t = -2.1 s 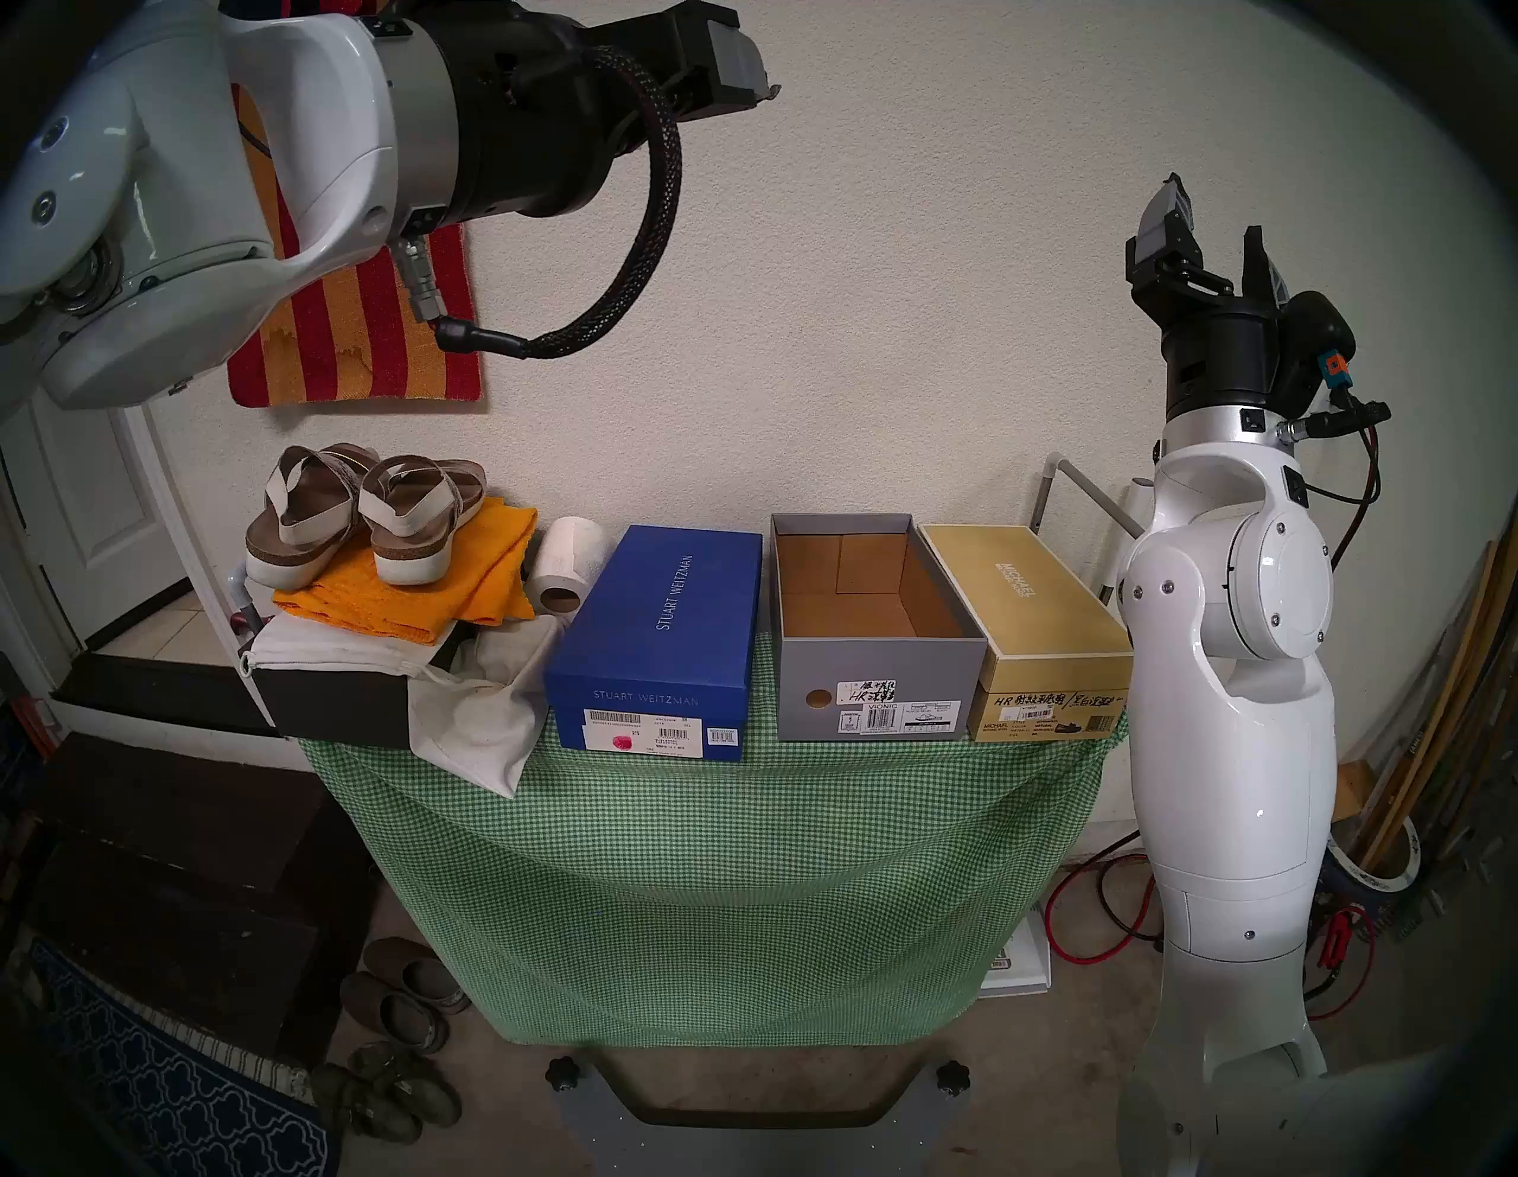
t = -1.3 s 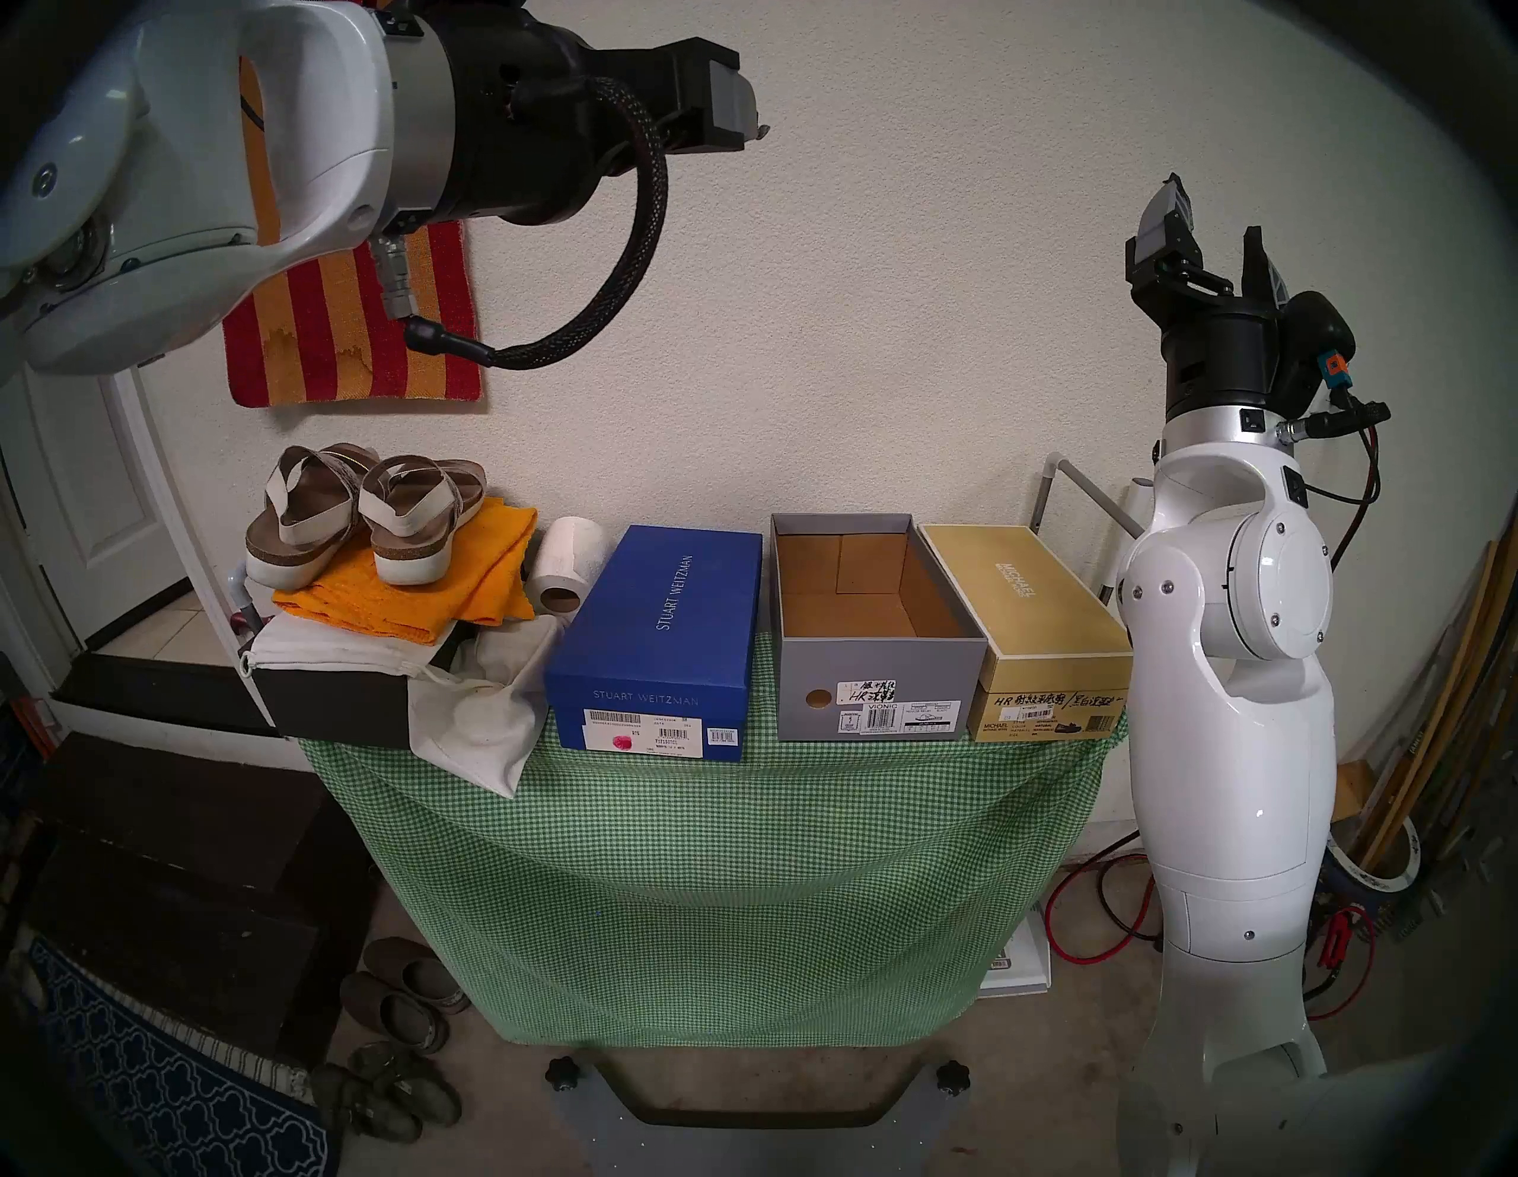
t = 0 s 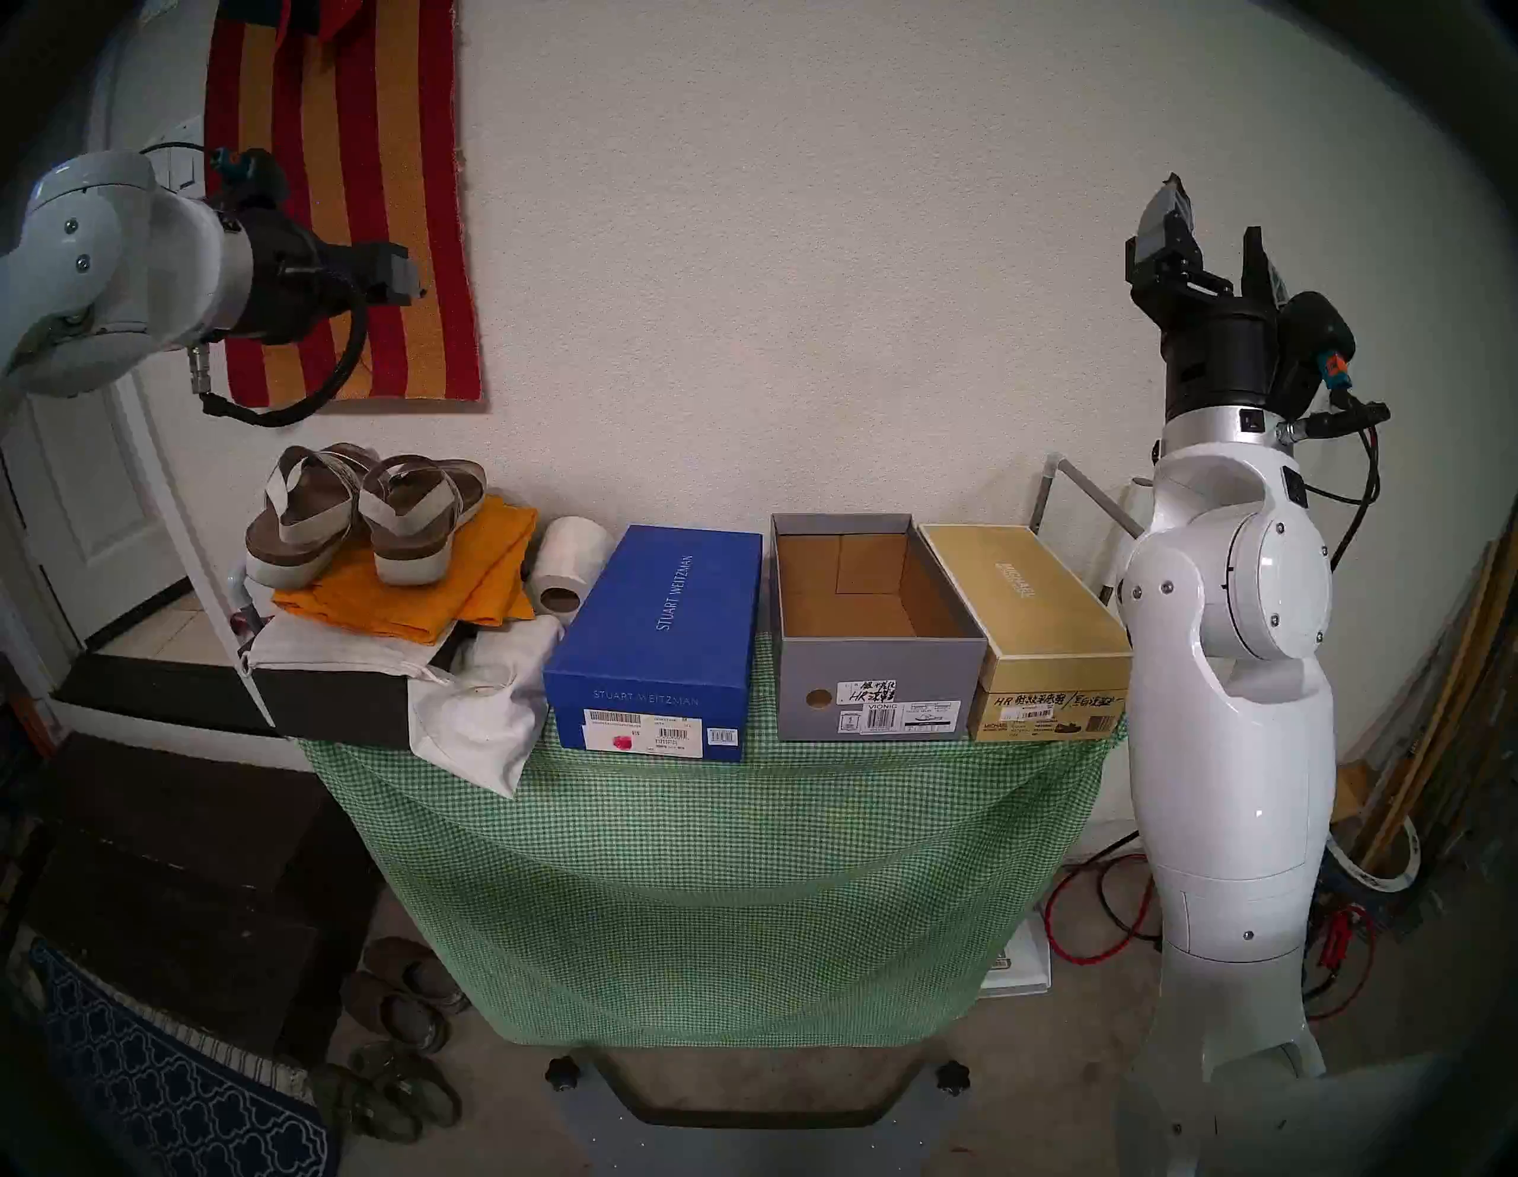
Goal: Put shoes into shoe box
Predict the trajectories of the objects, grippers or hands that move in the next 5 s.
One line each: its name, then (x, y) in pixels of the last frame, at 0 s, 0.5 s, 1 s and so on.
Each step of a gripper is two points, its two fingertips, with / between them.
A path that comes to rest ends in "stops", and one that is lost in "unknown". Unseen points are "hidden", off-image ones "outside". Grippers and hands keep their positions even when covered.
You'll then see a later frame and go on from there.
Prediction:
beige strappy sandal: (420, 515) (420, 515) (420, 515) (420, 515) (420, 515) (420, 515) (422, 517) (420, 518) (418, 521) (418, 503) (441, 454)
robot's left gripper: (321, 292)/(408, 279) (322, 356)/(400, 353) (317, 422)/(387, 433) (309, 432)/(371, 462) (348, 415)/(400, 462) (364, 457)/(406, 509) (374, 437)/(415, 491) (394, 443)/(432, 496) (380, 478)/(408, 520) (398, 460)/(400, 462) (426, 387)/(428, 390)

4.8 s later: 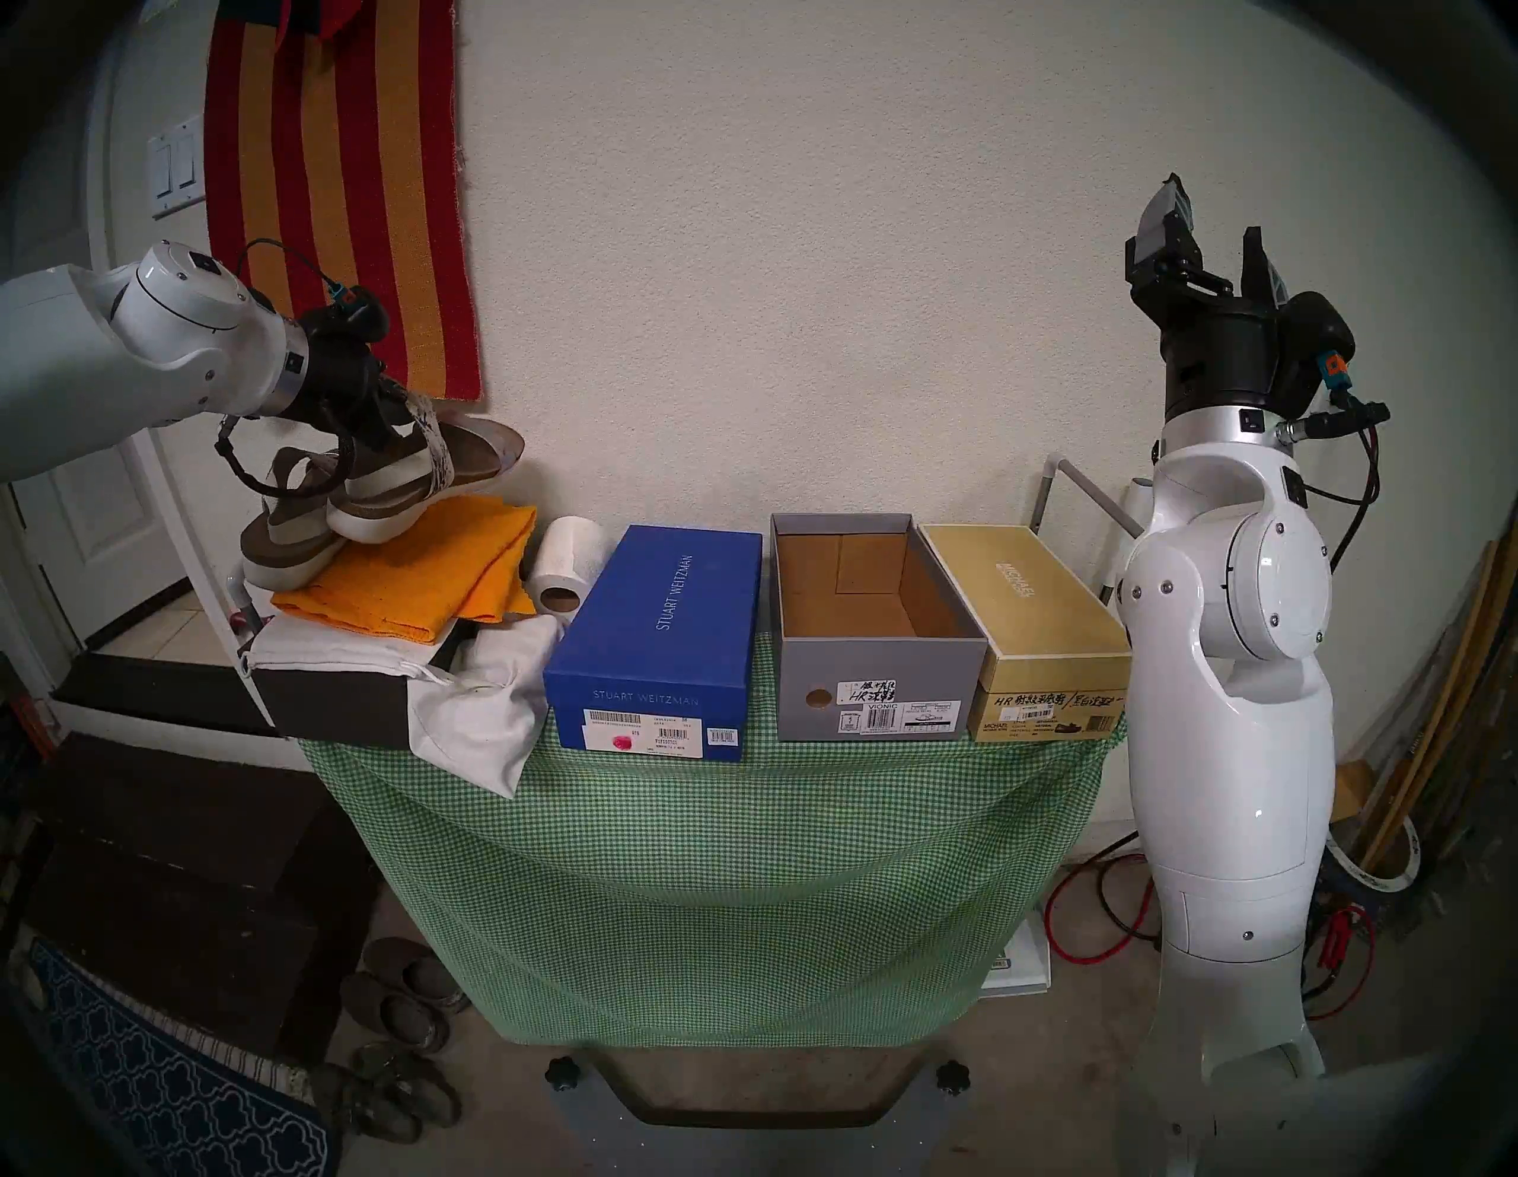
beige strappy sandal: (422, 475) (470, 424) (534, 400) (572, 379) (653, 316) (711, 295) (748, 280) (751, 278) (754, 276) (752, 274) (735, 273)
robot's left gripper: (416, 405)/(418, 407) (460, 353)/(462, 356) (528, 315)/(531, 317) (557, 301)/(560, 303) (650, 214)/(654, 215) (710, 200)/(714, 202) (749, 171)/(753, 173) stops
robot's right gripper: (1251, 238)/(1181, 180) (1251, 238)/(1181, 180) (1251, 238)/(1181, 180) (1166, 218)/(1096, 169) (1091, 207)/(1027, 164) (1026, 183)/(960, 135) (978, 212)/(907, 165) (967, 210)/(898, 177) (964, 159)/(898, 133) (943, 119)/(875, 98) (820, 179)/(755, 192)

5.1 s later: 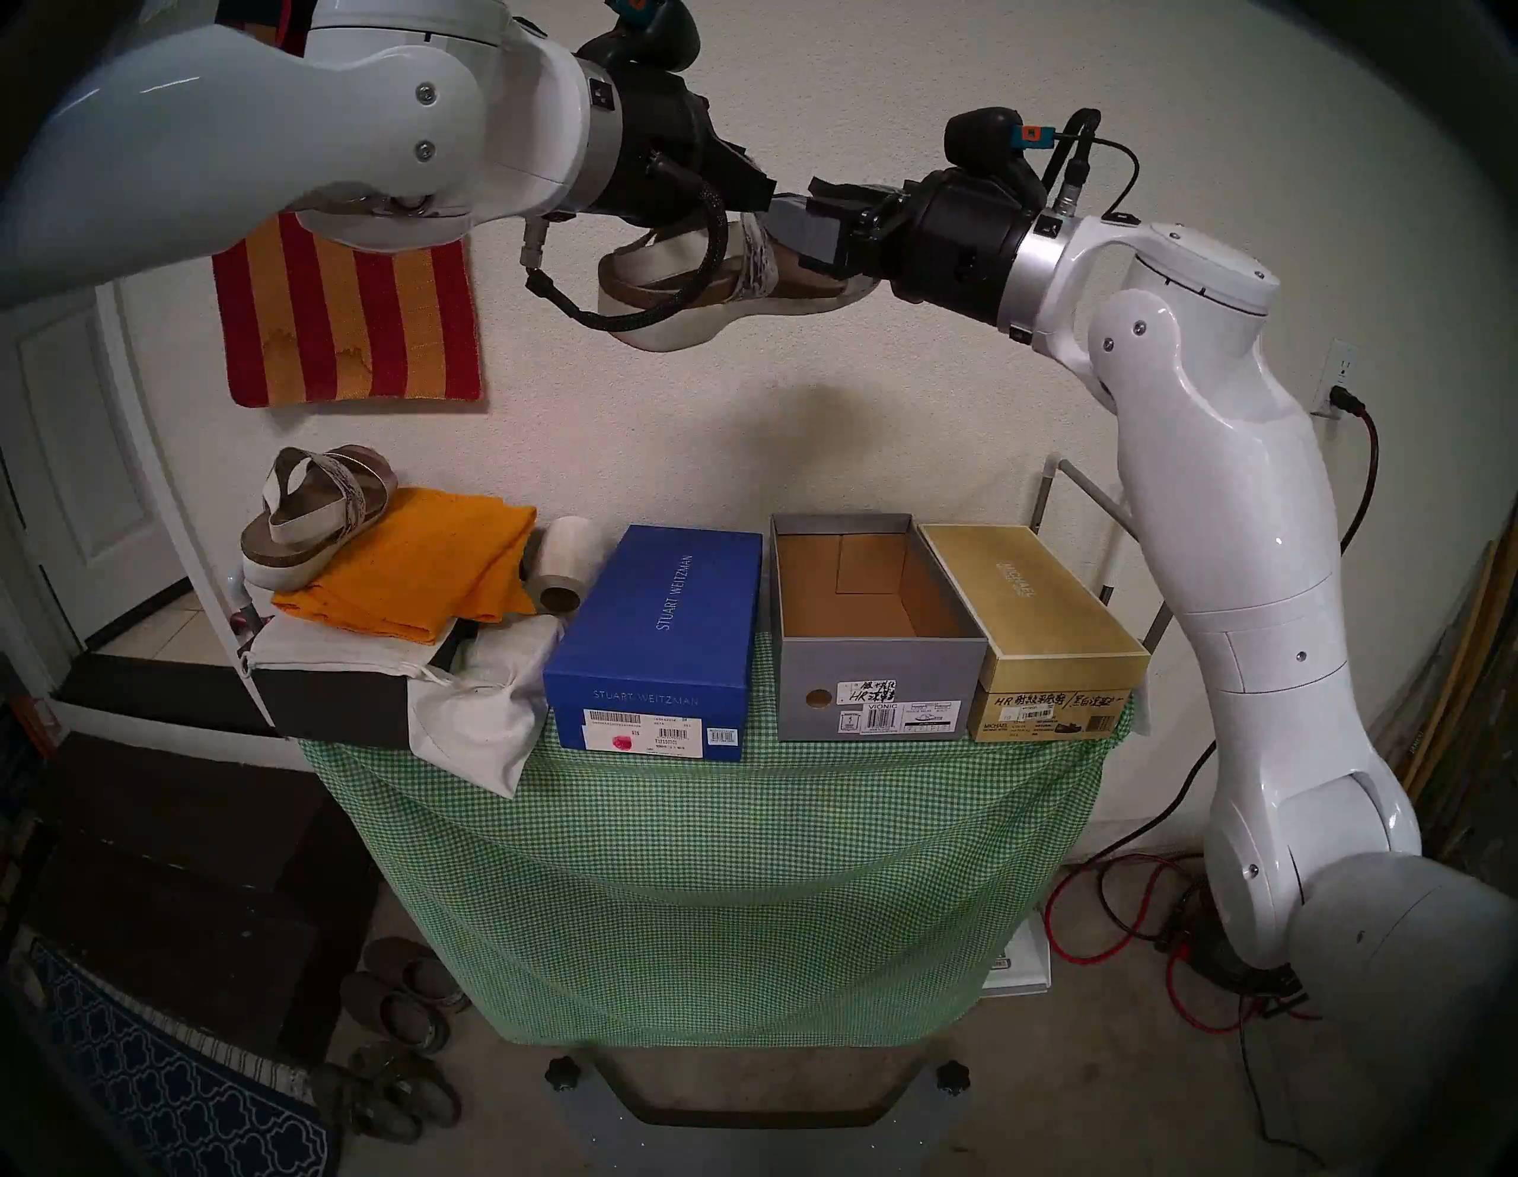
beige strappy sandal: (731, 273) (739, 273) (746, 273) (752, 273) (750, 275) (738, 273) (721, 269) (729, 275) (770, 290) (811, 335) (850, 408)
robot's left gripper: (756, 167)/(760, 169) (757, 166)/(761, 167) (757, 165)/(761, 166) (757, 164)/(761, 166) (757, 164)/(761, 166) (757, 165)/(761, 166) (754, 163)/(759, 165) (757, 161)/(761, 162) (754, 172)/(846, 178) (721, 199)/(805, 185) (696, 167)/(779, 152)
robot's right gripper: (819, 183)/(756, 197) (849, 196)/(796, 215) (880, 178)/(821, 204) (873, 203)/(805, 243) (883, 206)/(814, 246) (900, 195)/(826, 227) (807, 181)/(728, 214) (790, 195)/(785, 197) (830, 220)/(825, 222) (847, 248)/(843, 250) (843, 308)/(840, 310)

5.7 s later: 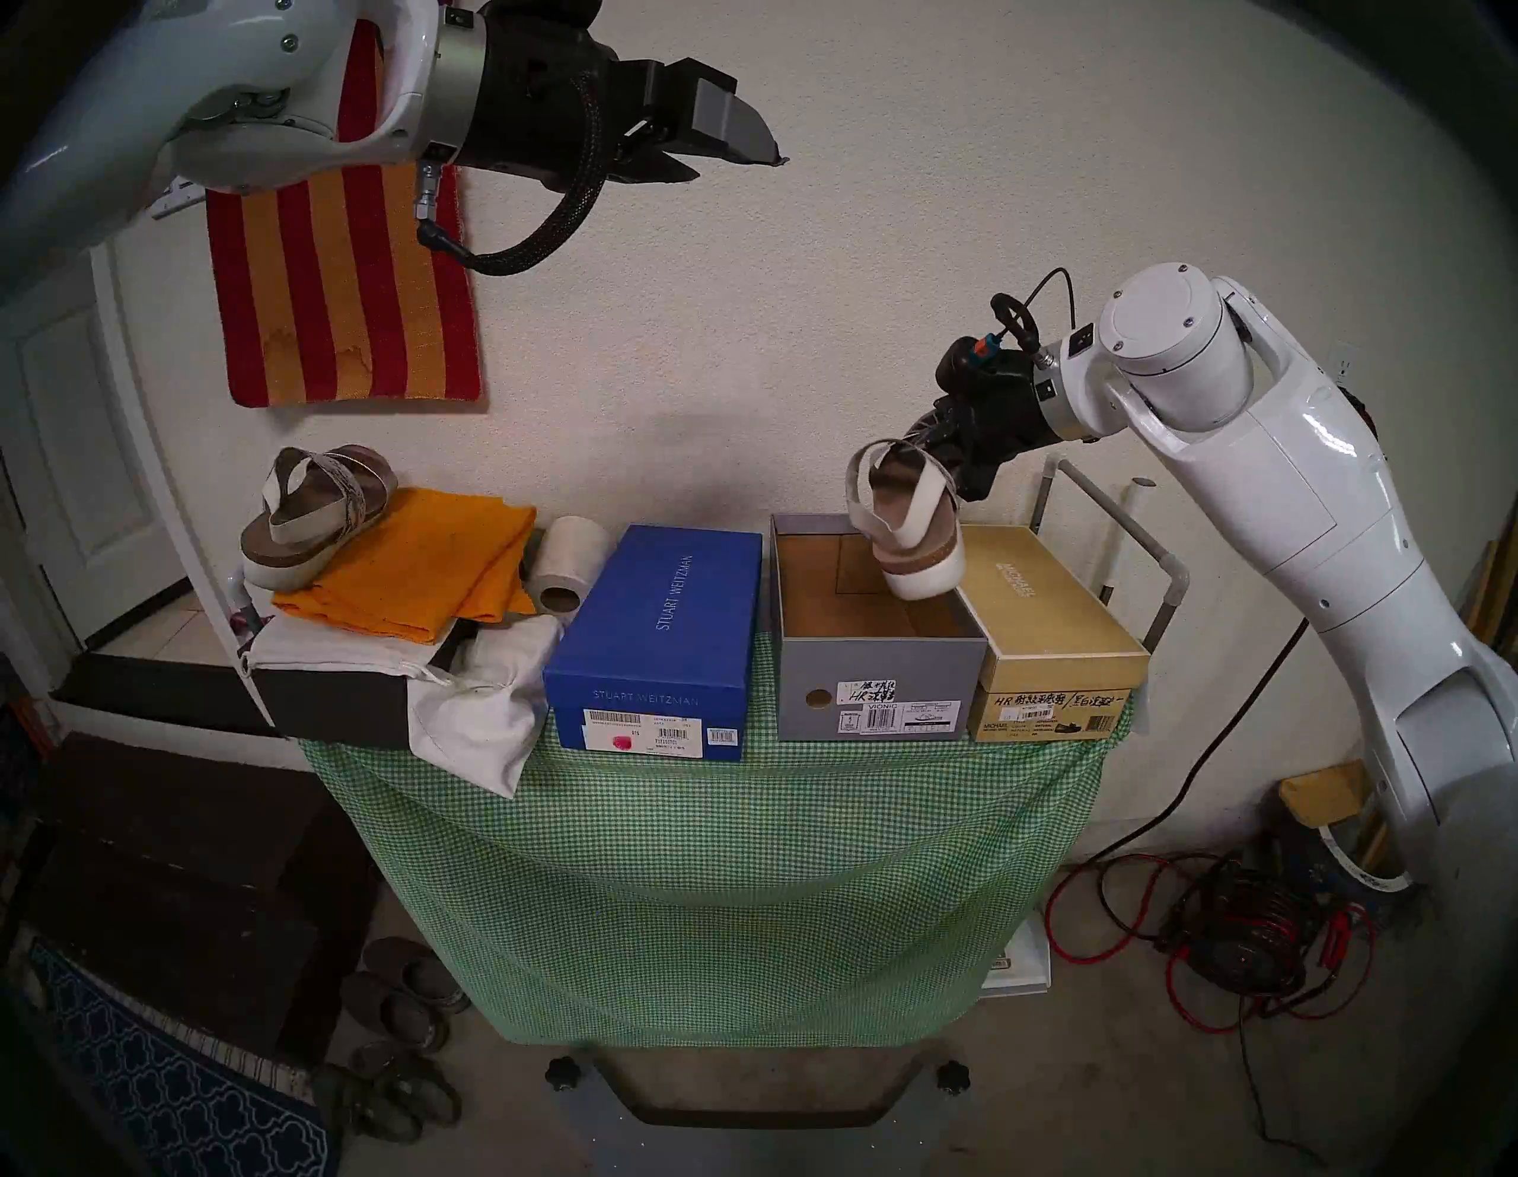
beige strappy sandal: (908, 515) (914, 548) (919, 577) (916, 577) (900, 586) (894, 605) (897, 624) stops
robot's right gripper: (900, 443)/(899, 446) (905, 474)/(905, 477) (887, 524)/(888, 527) (898, 530)/(898, 533) (870, 514)/(870, 516) (874, 580)/(875, 582) (874, 563)/(878, 578) (868, 543)/(877, 595) (874, 472)/(881, 523) (902, 276)/(890, 335) (964, 134)/(929, 194)

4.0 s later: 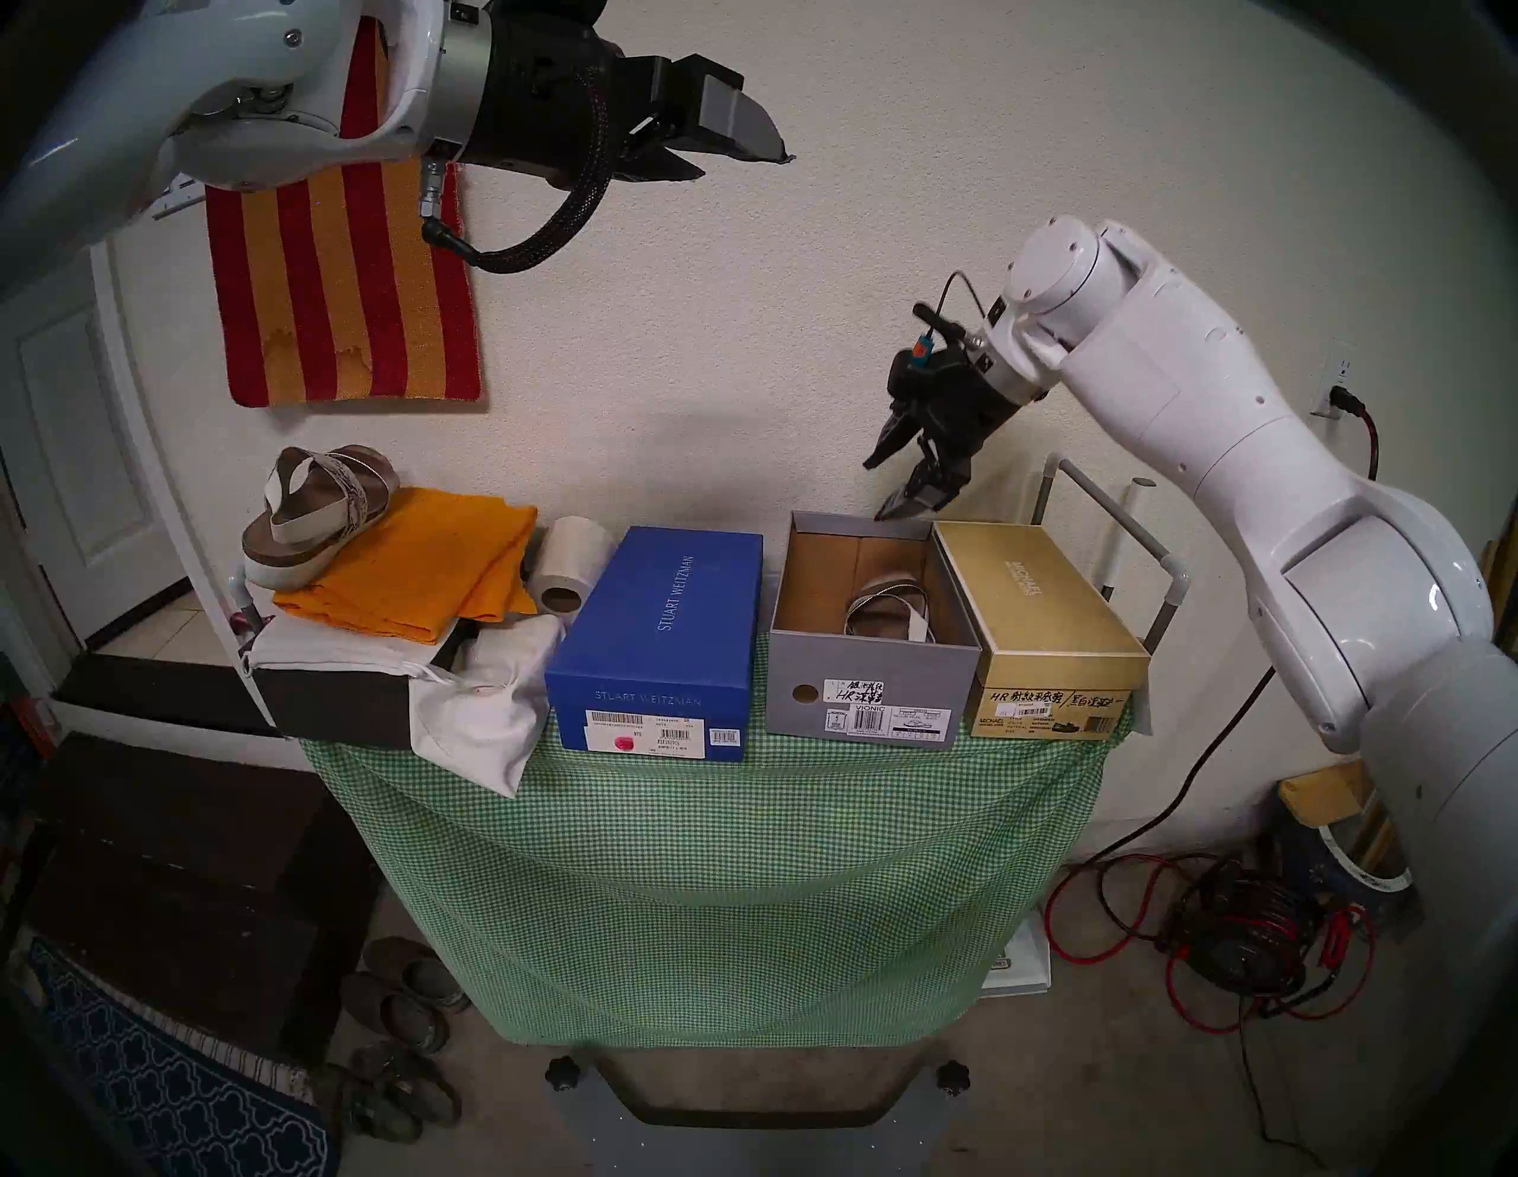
robot's left gripper: (699, 159)/(783, 142) (699, 158)/(783, 142) (699, 157)/(784, 140) (671, 116)/(759, 112) (507, 246)/(582, 266) (385, 285)/(455, 329) (346, 313)/(407, 374) (268, 376)/(317, 444) (245, 331)/(279, 404) (310, 321)/(349, 383) (300, 331)/(341, 392)
robot's right gripper: (874, 472)/(881, 523) (902, 276)/(890, 335) (964, 134)/(929, 194) (940, 162)/(902, 224) (950, 165)/(904, 228) (985, 152)/(927, 210) (1024, 154)/(953, 202) (1047, 166)/(968, 207) (1056, 179)/(972, 214) stops

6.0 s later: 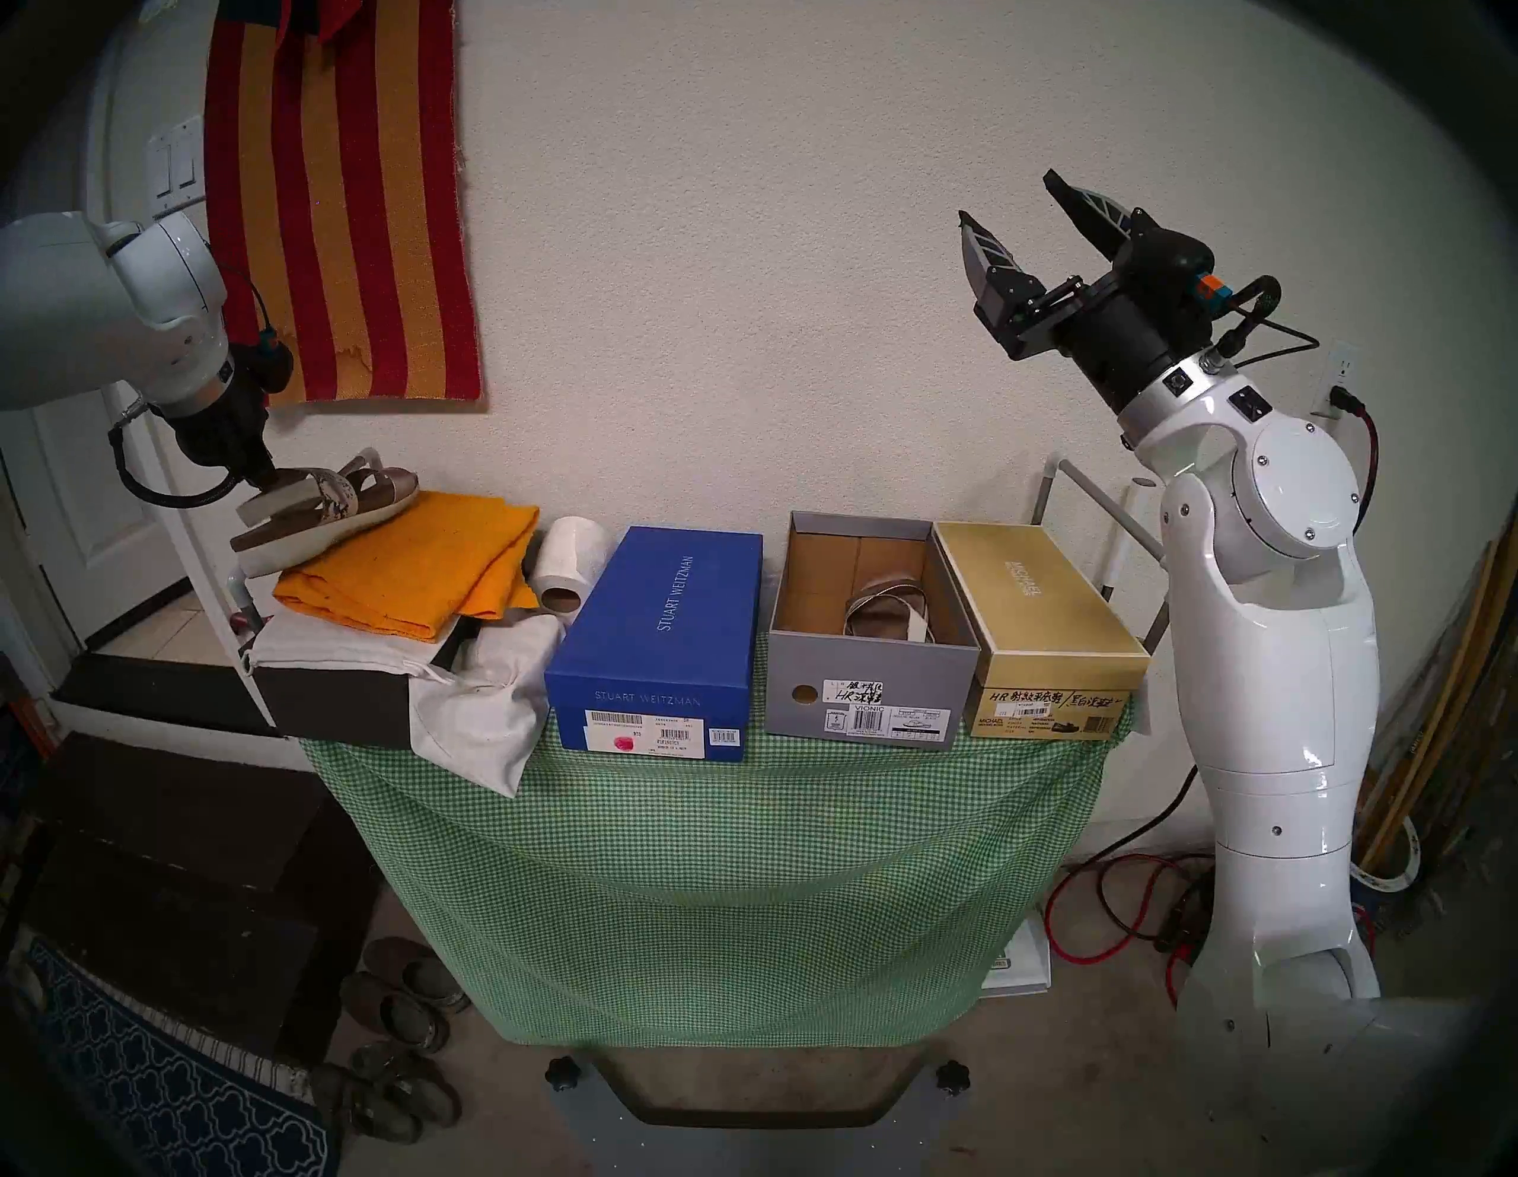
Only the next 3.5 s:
beige strappy sandal: (325, 513) (339, 510) (349, 510) (346, 510) (358, 506) (370, 502) (368, 480) (363, 454)
folded orange cloth: (417, 565) (425, 562) (439, 558) stops
robot's left gripper: (240, 466)/(268, 495) (264, 494)/(266, 496) (268, 465)/(309, 499) (305, 487)/(308, 490) (326, 485)/(328, 486) (342, 472)/(343, 474) (313, 426)/(314, 427) (312, 407)/(314, 409)

